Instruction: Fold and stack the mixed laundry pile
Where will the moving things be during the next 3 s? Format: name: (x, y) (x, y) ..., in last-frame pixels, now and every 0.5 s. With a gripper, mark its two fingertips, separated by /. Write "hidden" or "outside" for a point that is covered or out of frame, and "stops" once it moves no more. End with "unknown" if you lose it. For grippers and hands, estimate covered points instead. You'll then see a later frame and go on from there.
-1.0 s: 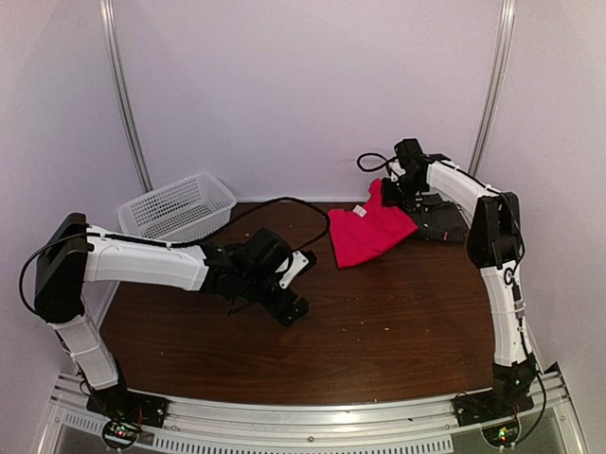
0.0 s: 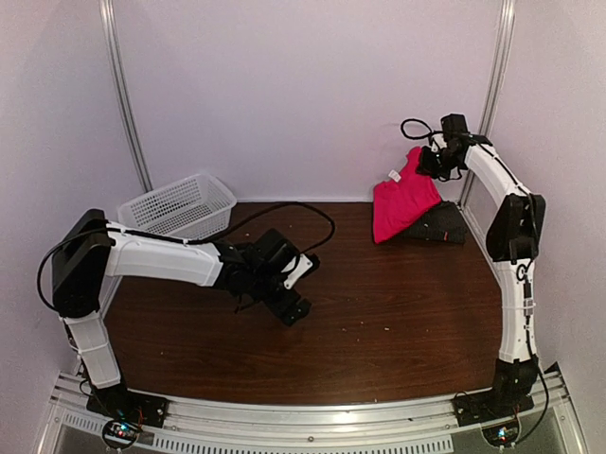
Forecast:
red folded shirt: (403, 198) (415, 201) (423, 206) (426, 211) stops
left gripper: (290, 324)/(309, 310) (291, 325)/(309, 311) (291, 325)/(309, 311) (287, 318)/(304, 304) (281, 292)/(295, 277) (256, 238)/(268, 225) (231, 248)/(240, 239)
right gripper: (418, 165)/(418, 171) (429, 172)/(429, 177) (439, 183)/(438, 188) (449, 192)/(453, 199) (457, 181)/(473, 192) (442, 172)/(464, 185) (422, 221)/(444, 232)

